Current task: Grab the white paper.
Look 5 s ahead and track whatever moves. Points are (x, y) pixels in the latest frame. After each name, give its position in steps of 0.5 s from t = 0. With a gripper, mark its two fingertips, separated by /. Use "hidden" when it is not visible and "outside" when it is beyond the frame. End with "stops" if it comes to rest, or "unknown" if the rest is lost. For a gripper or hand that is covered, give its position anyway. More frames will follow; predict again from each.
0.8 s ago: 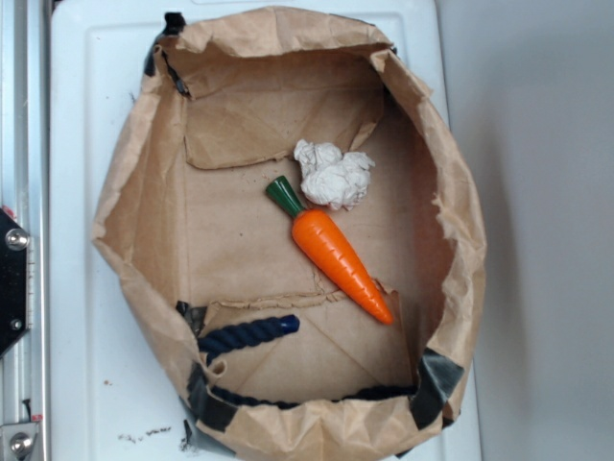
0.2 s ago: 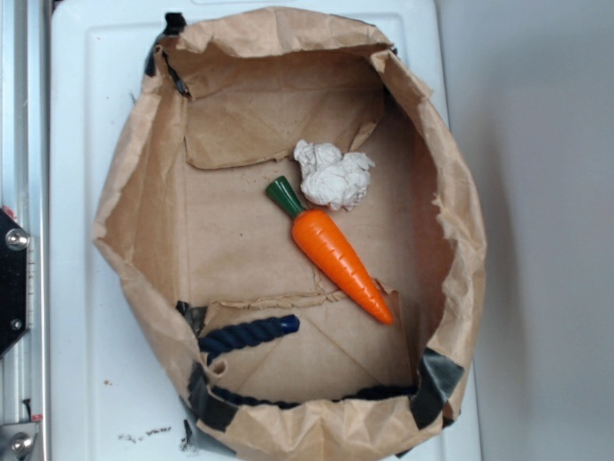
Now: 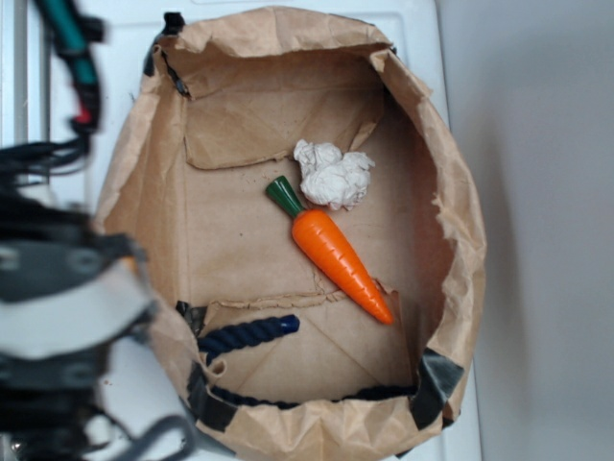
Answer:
crumpled white paper: (334, 176) hidden hidden hidden hidden (334, 176) (334, 176) (336, 175) (344, 174) (350, 171) (323, 226)
black robot gripper: outside outside (293, 178)/(296, 269) (341, 167)/(343, 254) (296, 154)/(321, 230) (275, 138)/(303, 198) (285, 138)/(315, 193) (311, 147)/(344, 194) (326, 149)/(363, 193) (338, 142)/(370, 189) (317, 191)/(337, 251)

